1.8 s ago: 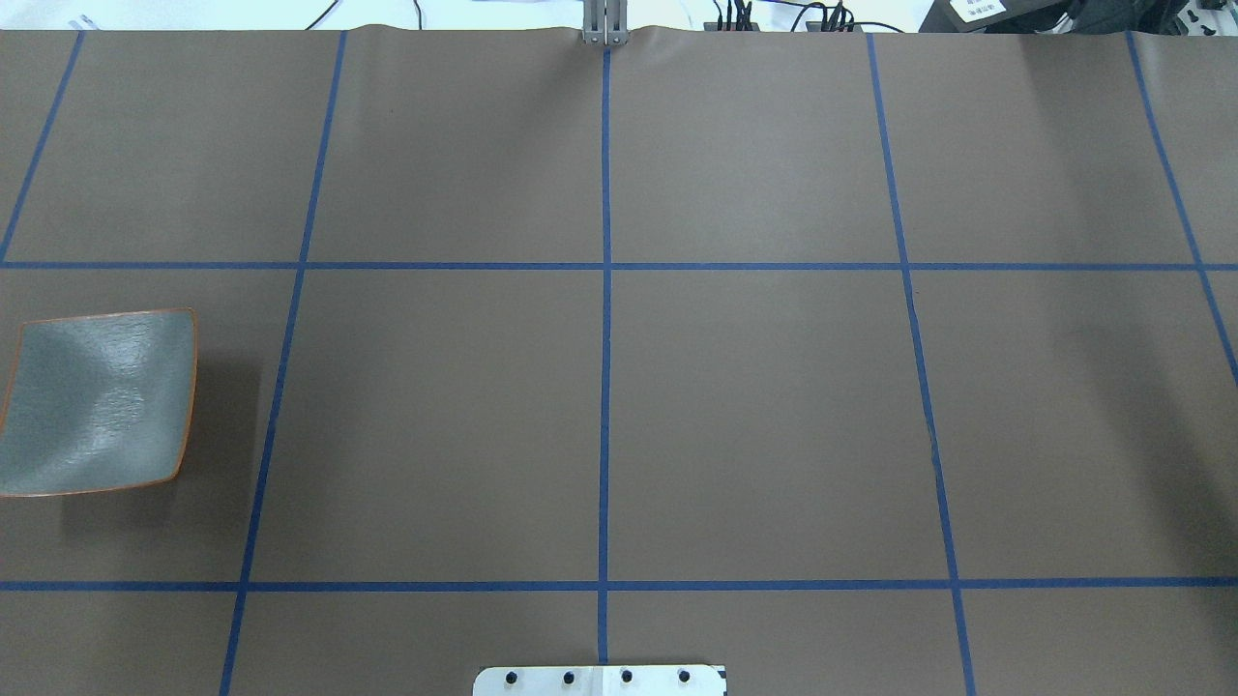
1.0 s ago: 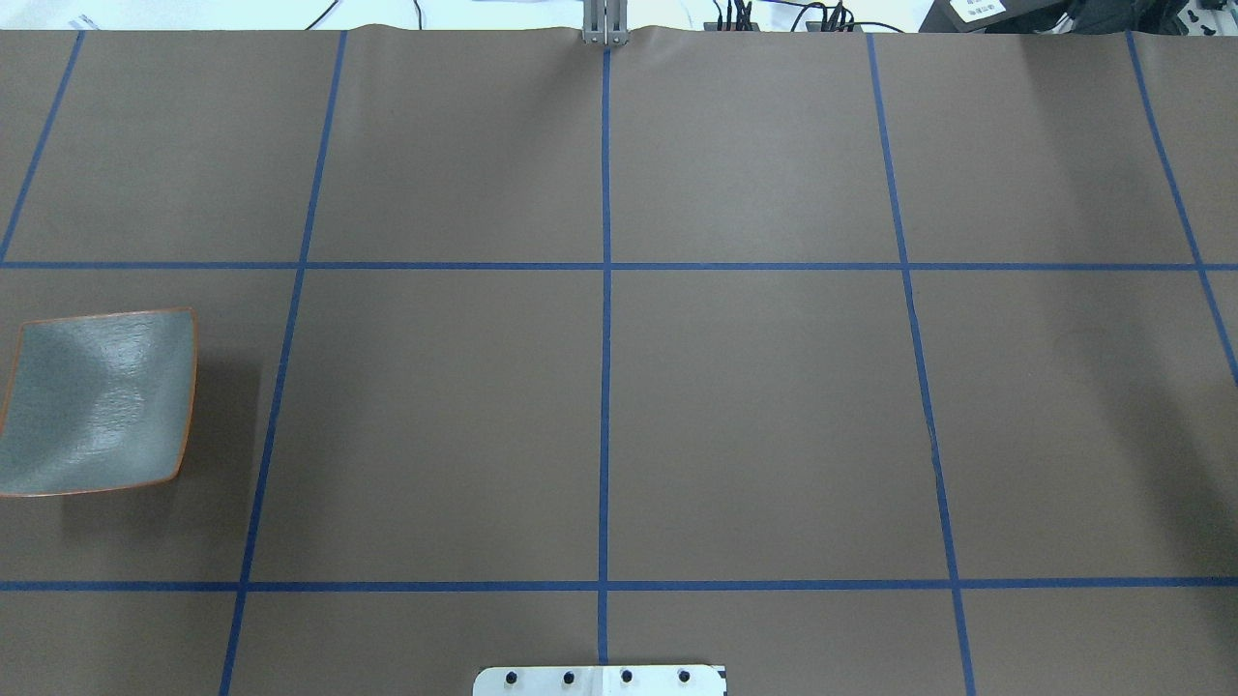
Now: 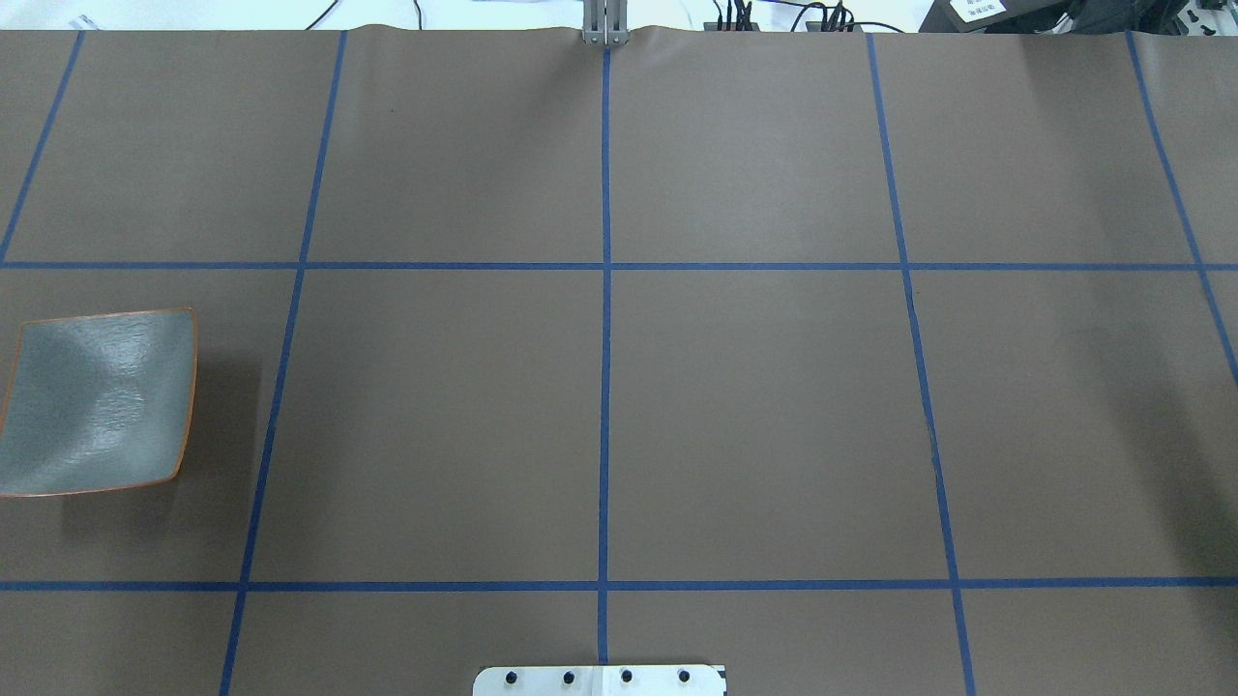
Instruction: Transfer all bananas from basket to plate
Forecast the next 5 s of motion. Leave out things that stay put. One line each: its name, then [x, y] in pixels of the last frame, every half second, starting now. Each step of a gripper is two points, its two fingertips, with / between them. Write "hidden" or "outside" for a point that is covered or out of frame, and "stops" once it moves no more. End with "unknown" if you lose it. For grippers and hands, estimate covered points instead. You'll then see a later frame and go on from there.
robot's right gripper: outside outside outside outside outside outside outside outside outside outside [1192, 199]/[1223, 202]

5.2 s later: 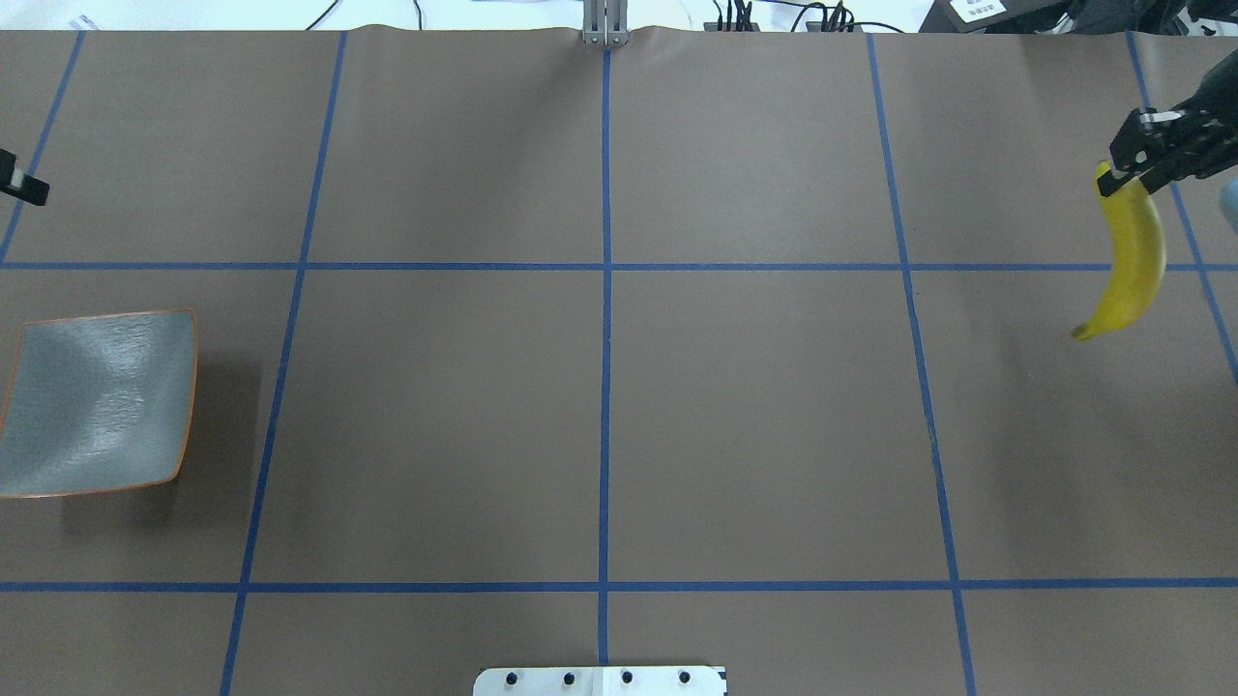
yellow banana: [1134, 257] [919, 287] [757, 309] [658, 319] [612, 318] [583, 314] [554, 311] [539, 309] [531, 309] [385, 312] [156, 314]
robot's left gripper: outside/[42, 198] [159, 193]/[223, 192] [343, 229]/[400, 226] [430, 256]/[478, 264] [491, 288]/[536, 302] [513, 304]/[559, 319] [517, 311]/[561, 325] [524, 320]/[562, 332] [530, 330]/[552, 335] [396, 330]/[417, 329] [134, 304]/[156, 292]
robot's right gripper: [1097, 193]/[1127, 196] [888, 217]/[917, 223] [738, 239]/[768, 245] [635, 250]/[666, 254] [581, 247]/[612, 253] [550, 240]/[581, 249] [541, 237]/[572, 247] [534, 233]/[566, 244] [532, 230]/[573, 243] [618, 205]/[687, 233] [716, 189]/[779, 218]

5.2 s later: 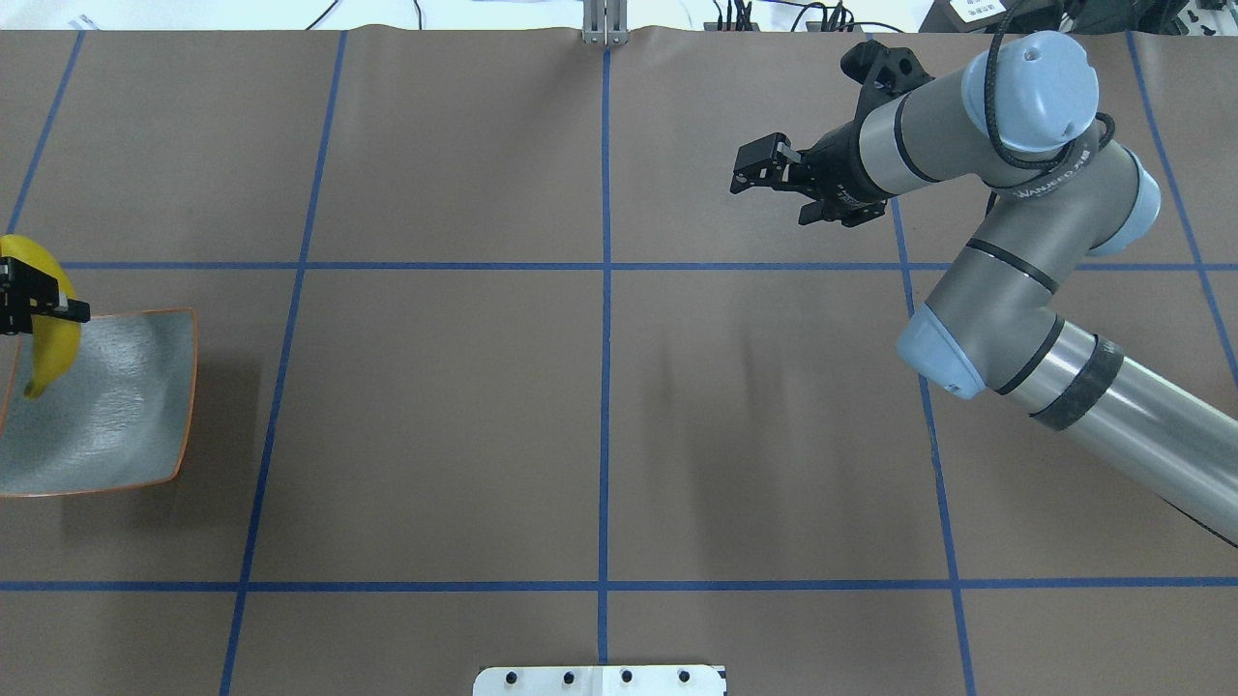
yellow banana: [48, 315] [60, 367] [87, 389] [104, 377] [90, 384] stops
robot's left gripper: [70, 326]/[94, 313] [90, 392]/[116, 381] [77, 410]/[106, 400] [38, 380]/[95, 358] [47, 313]/[100, 290] [76, 289]/[130, 265] [84, 283]/[138, 259] stops
robot's right gripper: [734, 189]/[796, 217] [742, 194]/[803, 223] [739, 199]/[801, 227] [748, 202]/[810, 230] [878, 220]/[940, 240] [1131, 258]/[1201, 266] outside outside outside outside outside

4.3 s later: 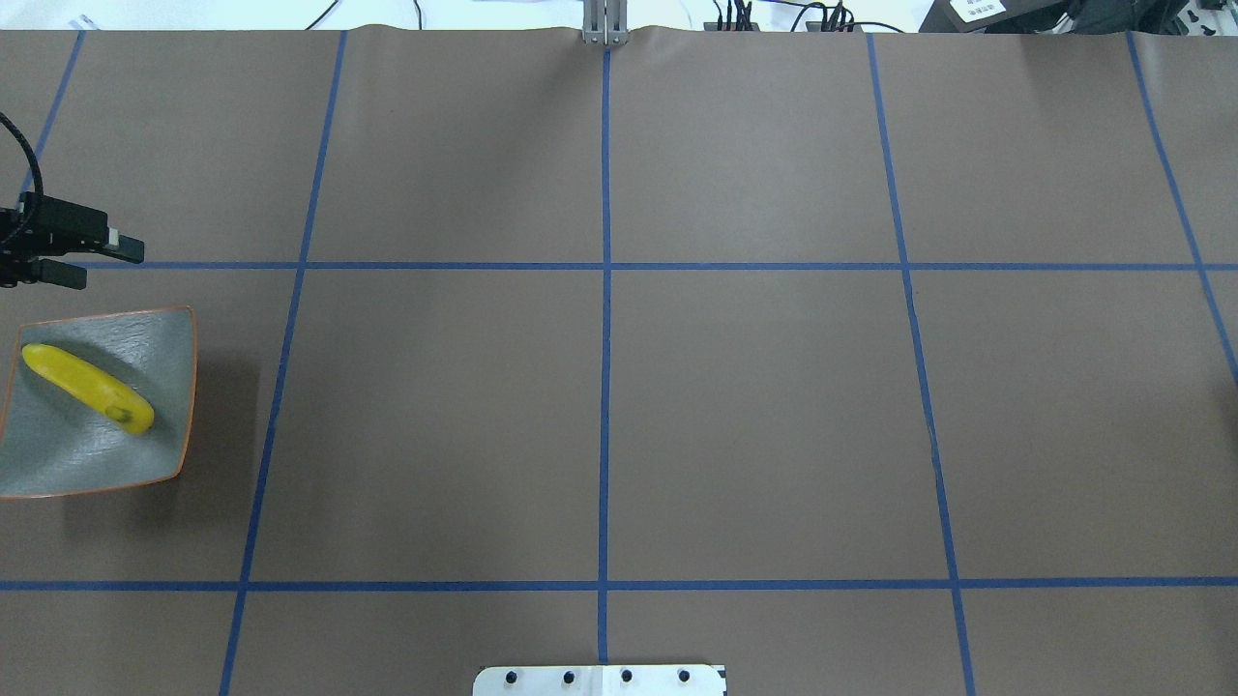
curved yellow banana: hidden hidden hidden hidden hidden hidden [1190, 212] [975, 157] [769, 182] [670, 199] [602, 208]
robot's left gripper: [89, 278]/[142, 255] [85, 280]/[139, 257] [84, 280]/[137, 257] [84, 279]/[136, 256] [85, 280]/[138, 257] [99, 271]/[152, 247] [182, 201]/[235, 177] [295, 170]/[349, 142] [403, 169]/[458, 131] [459, 174]/[508, 119] [498, 175]/[543, 109]
robot's right gripper: outside outside outside outside outside outside [1212, 200]/outside [952, 150]/[983, 168] [765, 176]/[793, 201] [667, 196]/[690, 227] [605, 212]/[623, 247]

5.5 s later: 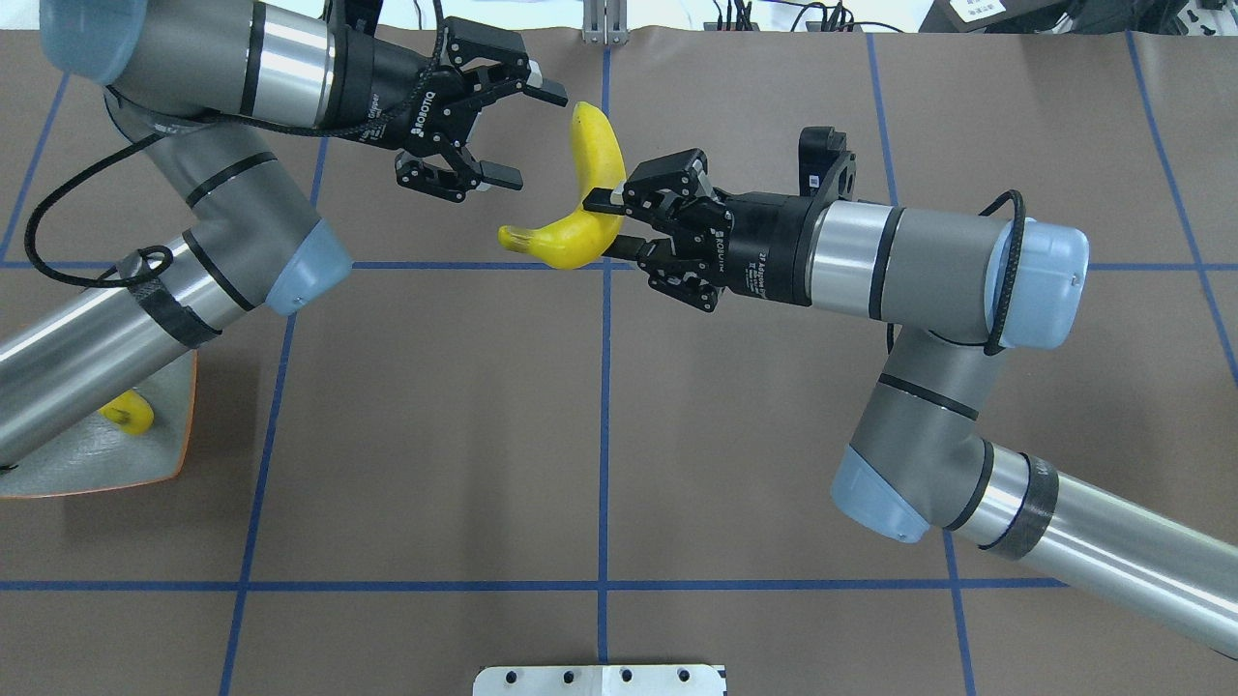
curved yellow banana: [582, 199] [562, 201] [560, 199] [558, 198] [554, 201] [435, 224] [228, 266] [81, 295] [30, 304] [0, 317] hidden
robot's left gripper: [521, 177]/[562, 102] [550, 195]/[589, 120] [561, 201]/[597, 132] [582, 202]/[606, 159] [584, 206]/[603, 172] [467, 212]/[484, 183] [234, 232]/[249, 203] [105, 304]/[122, 279] [28, 316]/[52, 296] outside/[21, 296] outside
robot's right gripper: [588, 202]/[600, 241] [571, 200]/[580, 241] [569, 197]/[577, 239] [569, 195]/[576, 237] [590, 175]/[603, 260] [695, 212]/[713, 281] [777, 224]/[801, 276] [831, 211]/[870, 245] [854, 206]/[899, 233] [868, 208]/[916, 229] [872, 218]/[925, 235]

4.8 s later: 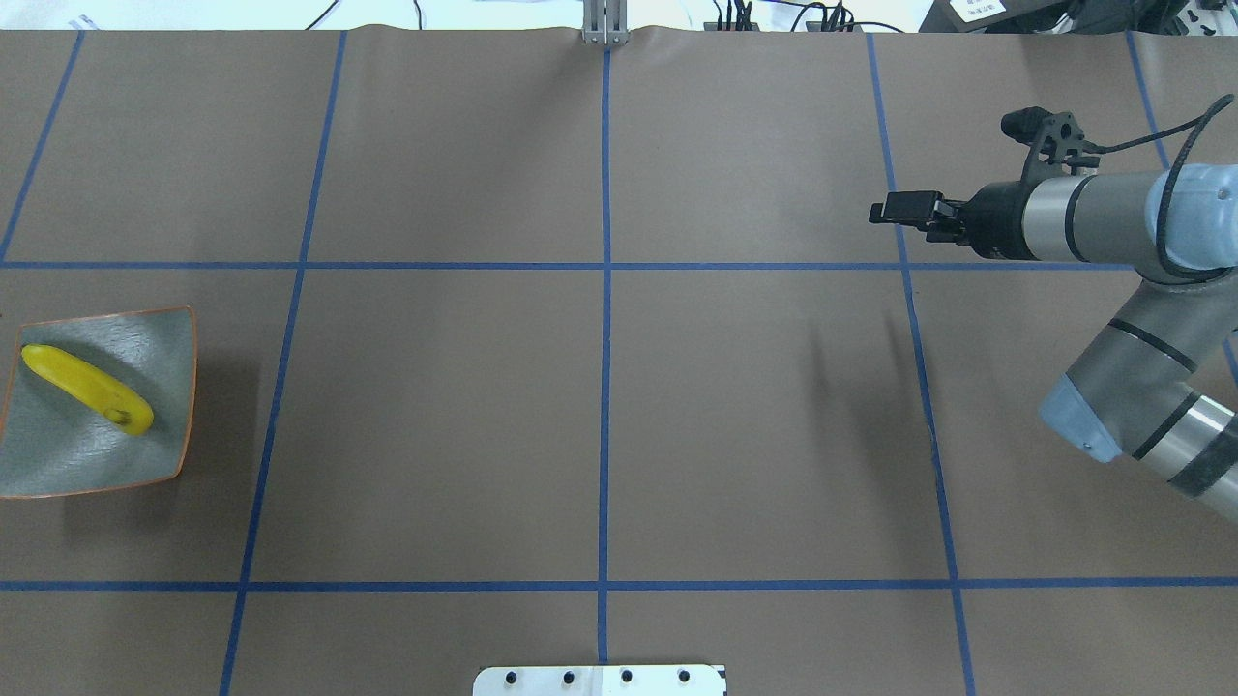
curved yellow banana: hidden [25, 398] [38, 414] [40, 425] [73, 420] [87, 414] [76, 412] stops
robot's left gripper: outside outside/[28, 366] [36, 427]/[65, 400] [32, 438]/[61, 410] [33, 440]/[64, 411] [22, 443]/[89, 383] [48, 407]/[117, 347] [147, 323]/[215, 268] [197, 289]/[266, 237] [223, 272]/[290, 221] [226, 266]/[293, 216]
robot's right gripper: [872, 216]/[924, 233] [872, 220]/[926, 236] [871, 219]/[925, 235] [870, 218]/[923, 234] [869, 215]/[922, 231] [879, 202]/[933, 219] [946, 176]/[1001, 195] [1120, 187]/[1186, 195] outside outside outside

